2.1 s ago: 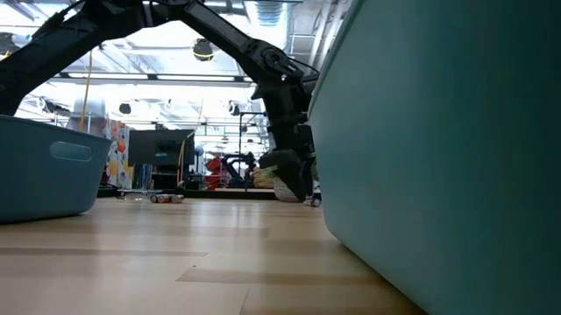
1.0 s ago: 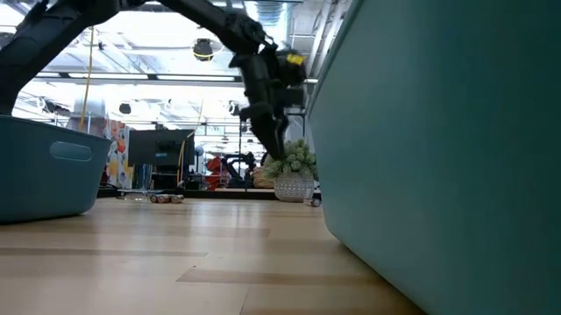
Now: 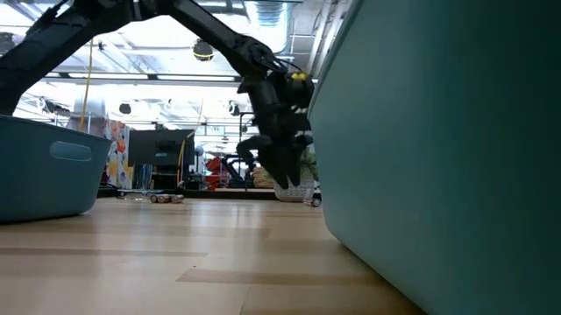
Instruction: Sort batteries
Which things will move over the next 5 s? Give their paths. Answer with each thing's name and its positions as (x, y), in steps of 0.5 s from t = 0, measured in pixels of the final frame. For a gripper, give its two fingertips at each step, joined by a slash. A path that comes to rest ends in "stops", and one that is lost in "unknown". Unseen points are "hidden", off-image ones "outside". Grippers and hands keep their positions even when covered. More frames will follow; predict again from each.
robot's left gripper: (293, 184)/(283, 187) (308, 183)/(297, 188) (299, 133)/(290, 132) (257, 51)/(254, 48) (223, 48)/(221, 42) (215, 69)/(213, 63) (215, 65)/(212, 59) (215, 66)/(213, 59) (214, 70)/(213, 63) (211, 73)/(210, 66) (225, 79)/(224, 72)
robot's right gripper: (416, 25)/(416, 37) (404, 43)/(406, 53) (370, 69)/(378, 79) (318, 139)/(332, 144) (299, 182)/(315, 184) (301, 199)/(318, 199) (311, 204)/(320, 203) (314, 202)/(316, 202) (298, 139)/(299, 139) (404, 68)/(401, 70) (501, 47)/(473, 74)

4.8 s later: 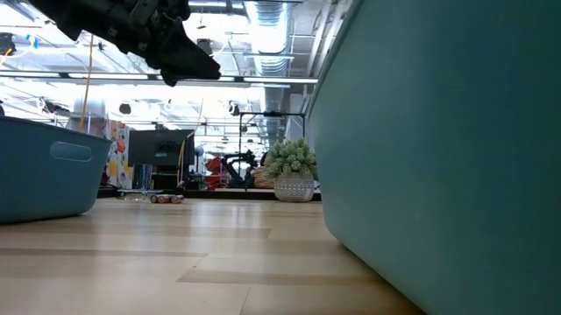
robot's left gripper: (220, 74)/(219, 67) (226, 78)/(225, 71) (183, 56)/(178, 48) outside outside outside outside outside outside outside outside
robot's right gripper: (470, 27)/(461, 36) (532, 42)/(469, 96) outside/(379, 12) outside/(363, 10) (353, 26)/(352, 32) (341, 39)/(339, 43) (345, 39)/(342, 43) (352, 27)/(346, 32) (352, 27)/(346, 32) (351, 29)/(345, 33) (345, 37)/(341, 40)

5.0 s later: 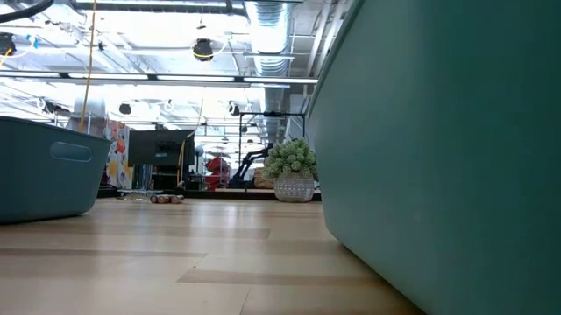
robot's left gripper: outside outside outside outside/(12, 103) outside (153, 5)/outside (221, 6)/(222, 6) (322, 36)/(322, 36) (373, 54)/(373, 54) (275, 58)/(275, 58) (214, 83)/(214, 83)
robot's right gripper: (345, 37)/(341, 40) (341, 45)/(339, 46) (339, 49)/(337, 50) (339, 49)/(337, 49) (341, 45)/(336, 46) (333, 9)/(327, 16) (320, 31)/(321, 39) (319, 39)/(322, 49) (355, 70)/(361, 77) (372, 93)/(380, 96) (363, 124)/(372, 129)

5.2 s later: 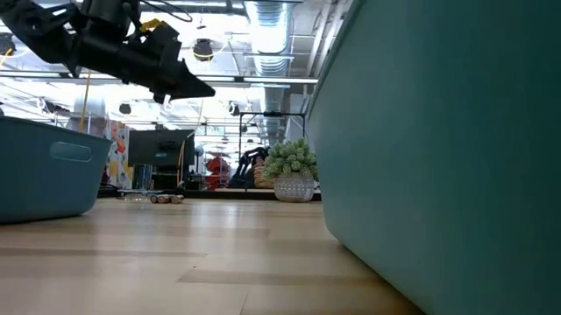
copper-top battery: hidden hidden hidden hidden hidden hidden hidden hidden hidden (262, 92) (182, 71)
robot's left gripper: (214, 92)/(214, 92) (214, 96)/(214, 96) (212, 102)/(212, 102) (212, 102)/(212, 102) (212, 101)/(212, 101) (212, 101)/(212, 101) (212, 101)/(212, 101) (212, 101)/(212, 101) (212, 101)/(212, 101) (211, 88)/(211, 88) (192, 52)/(192, 52)
robot's right gripper: (355, 124)/(364, 128) (373, 165)/(384, 166) (385, 183)/(398, 184) (388, 186)/(402, 187) (387, 200)/(402, 200) (394, 206)/(407, 206) (402, 208)/(407, 208) (403, 204)/(405, 204) (366, 153)/(367, 153) (299, 104)/(300, 106) (184, 68)/(185, 70)

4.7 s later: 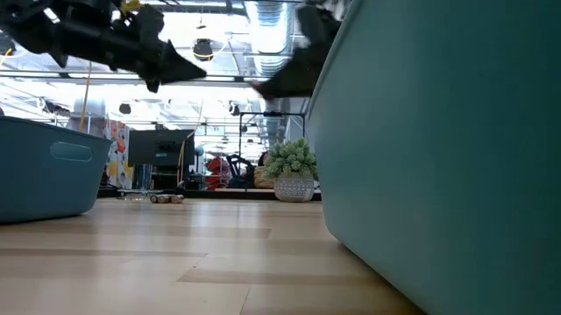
copper-top battery: (262, 92) (128, 58) hidden hidden hidden hidden hidden hidden hidden hidden hidden
silver and black battery: (154, 199) (154, 199) (154, 199) (154, 199) (154, 199) (154, 199) (153, 199) (151, 199) (151, 196) (157, 186) (163, 175)
robot's left gripper: (206, 74)/(206, 74) (186, 45)/(186, 45) (185, 41)/(185, 41) (183, 58)/(183, 58) (176, 87)/(176, 87) (166, 143)/(167, 142) (164, 174)/(170, 174) (156, 193)/(162, 193) (147, 197)/(153, 197) (142, 209)/(147, 209) (144, 205)/(147, 206)
robot's right gripper: (259, 89)/(260, 91) (130, 56)/(131, 58) (38, 81)/(51, 90) (61, 82)/(84, 99) (148, 65)/(160, 79) (264, 81)/(271, 91) (299, 79)/(304, 88) (298, 82)/(304, 91) stops

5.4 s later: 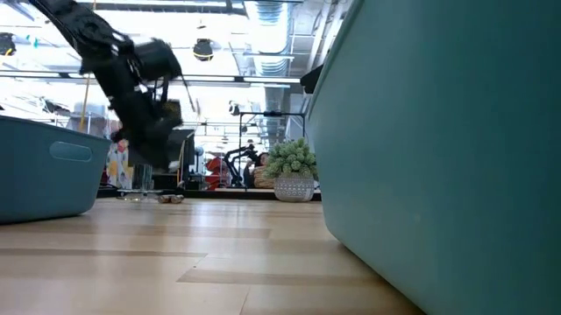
silver and black battery: (167, 166) (230, 126) (293, 87) hidden hidden hidden hidden hidden hidden hidden hidden
robot's left gripper: (164, 169)/(166, 169) (225, 102)/(225, 100) (286, 82)/(285, 79) (367, 31)/(363, 25) (398, 41)/(387, 24) (387, 43)/(377, 25) (302, 64)/(301, 60) (223, 62)/(224, 59) (204, 63)/(204, 60) stops
robot's right gripper: (298, 82)/(304, 90) (314, 47)/(318, 56) (340, 6)/(342, 18) outside outside/(356, 2) (356, 25)/(359, 37) (355, 114)/(367, 121) (366, 180)/(383, 182) (366, 205)/(385, 204) (371, 209)/(377, 208) (371, 203)/(371, 203)

